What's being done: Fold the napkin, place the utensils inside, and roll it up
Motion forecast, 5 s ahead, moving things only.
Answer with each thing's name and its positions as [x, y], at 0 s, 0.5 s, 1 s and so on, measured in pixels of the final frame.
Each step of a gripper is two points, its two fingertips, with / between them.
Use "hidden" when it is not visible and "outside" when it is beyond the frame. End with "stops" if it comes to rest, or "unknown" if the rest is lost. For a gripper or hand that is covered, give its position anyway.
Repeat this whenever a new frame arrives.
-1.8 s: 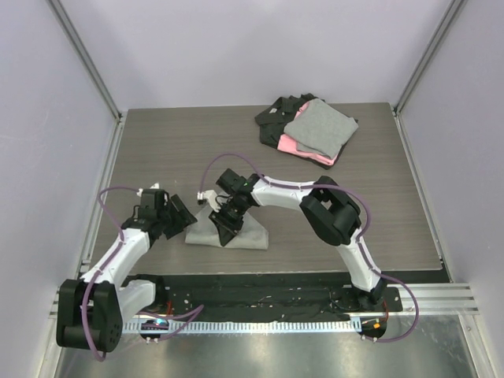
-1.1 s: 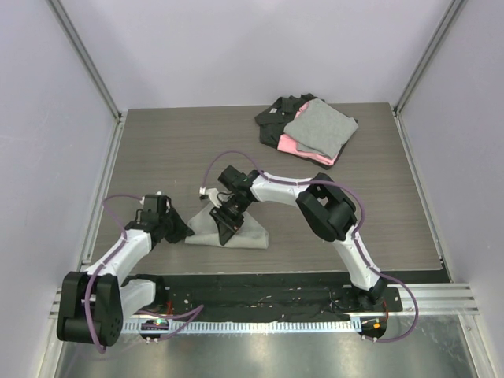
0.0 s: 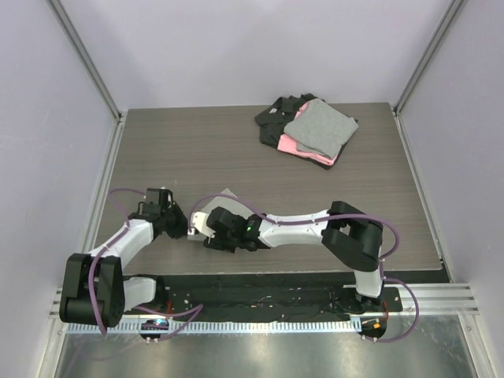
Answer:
robot's left gripper: [195, 229]/[195, 229] [192, 230]/[199, 224] [169, 229]/[187, 215] [180, 228]/[193, 218] [188, 222]/[193, 219] [193, 224]/[193, 224] [193, 225]/[193, 225] [194, 224]/[194, 224] [194, 223]/[194, 223] [194, 223]/[195, 222] [183, 215]/[193, 208]
robot's right gripper: [223, 241]/[227, 223] [224, 240]/[226, 233] [221, 242]/[222, 238] [222, 240]/[223, 238] [222, 243]/[223, 242] [222, 243]/[223, 242] [222, 237]/[230, 230] [216, 235]/[224, 216] [220, 241]/[225, 221] [222, 236]/[224, 228] [221, 236]/[223, 231]

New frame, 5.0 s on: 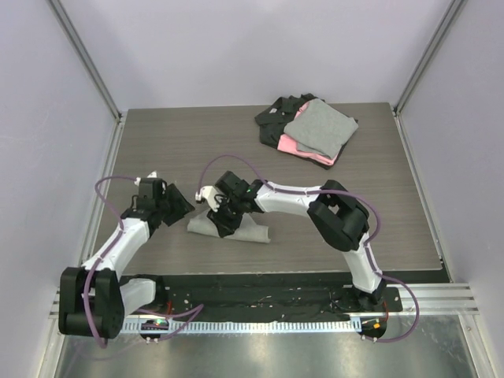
robot's left gripper: [183, 215]/[193, 207] [187, 221]/[195, 215] [194, 225]/[194, 225] [197, 226]/[197, 226] [197, 224]/[197, 224] [197, 224]/[197, 224] [180, 225]/[197, 212] [185, 228]/[198, 217] [194, 224]/[195, 223] stops
robot's right gripper: [221, 236]/[223, 231] [219, 241]/[221, 238] [219, 240]/[222, 237] [224, 229]/[232, 217] [218, 244]/[222, 224] [222, 240]/[224, 227] [220, 237]/[222, 231] [219, 237]/[221, 233] [219, 237]/[224, 230] [210, 240]/[216, 222] [216, 237]/[220, 222]

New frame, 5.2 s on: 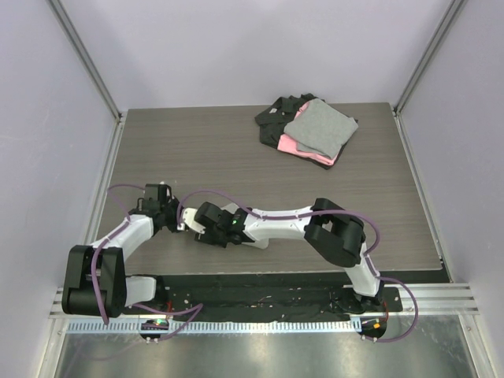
robot's left gripper: [195, 223]/[196, 222] [190, 221]/[198, 215] [177, 220]/[193, 207] [187, 223]/[197, 215] [197, 222]/[198, 221] [199, 222]/[199, 222] [199, 222]/[199, 222] [198, 221]/[199, 221] [188, 219]/[200, 210] [187, 222]/[198, 214] [198, 223]/[201, 220]
robot's right gripper: [217, 237]/[220, 223] [218, 233]/[220, 225] [217, 234]/[220, 230] [219, 241]/[221, 240] [219, 240]/[222, 239] [220, 225]/[228, 218] [221, 240]/[227, 223] [227, 239]/[231, 225] [225, 235]/[227, 229] [224, 237]/[226, 235] [225, 239]/[227, 239]

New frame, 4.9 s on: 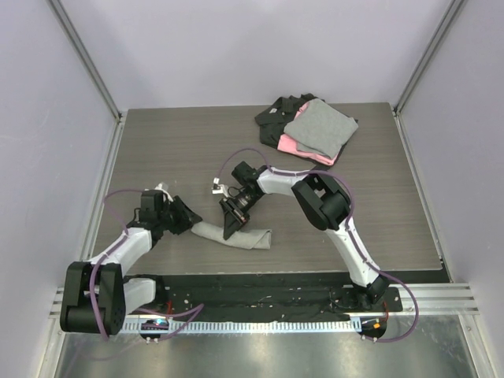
robot's left gripper: [195, 222]/[201, 218] [200, 221]/[200, 221] [199, 220]/[199, 220] [199, 219]/[199, 219] [183, 219]/[200, 206] [181, 226]/[197, 213] [191, 225]/[199, 217] [198, 221]/[198, 221] [198, 219]/[198, 219] [199, 220]/[199, 220] [193, 220]/[202, 213]
robot's right gripper: [225, 240]/[227, 239] [224, 234]/[231, 230] [223, 244]/[231, 223] [230, 241]/[237, 222] [227, 238]/[230, 231] [227, 240]/[230, 239] [229, 238]/[232, 240] [227, 235]/[234, 237] [224, 230]/[236, 214] [226, 239]/[232, 223] [226, 235]/[232, 224]

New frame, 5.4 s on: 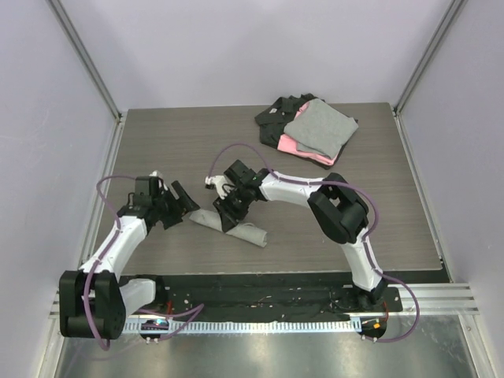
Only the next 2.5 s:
robot's left gripper: [182, 219]/[198, 206] [187, 217]/[200, 207] [198, 218]/[205, 213] [203, 216]/[204, 216] [203, 211]/[203, 211] [203, 200]/[204, 199]
robot's right gripper: [224, 232]/[228, 227] [224, 237]/[227, 235] [225, 238]/[228, 237] [224, 236]/[231, 234] [237, 221]/[252, 215] [267, 197]/[284, 195]

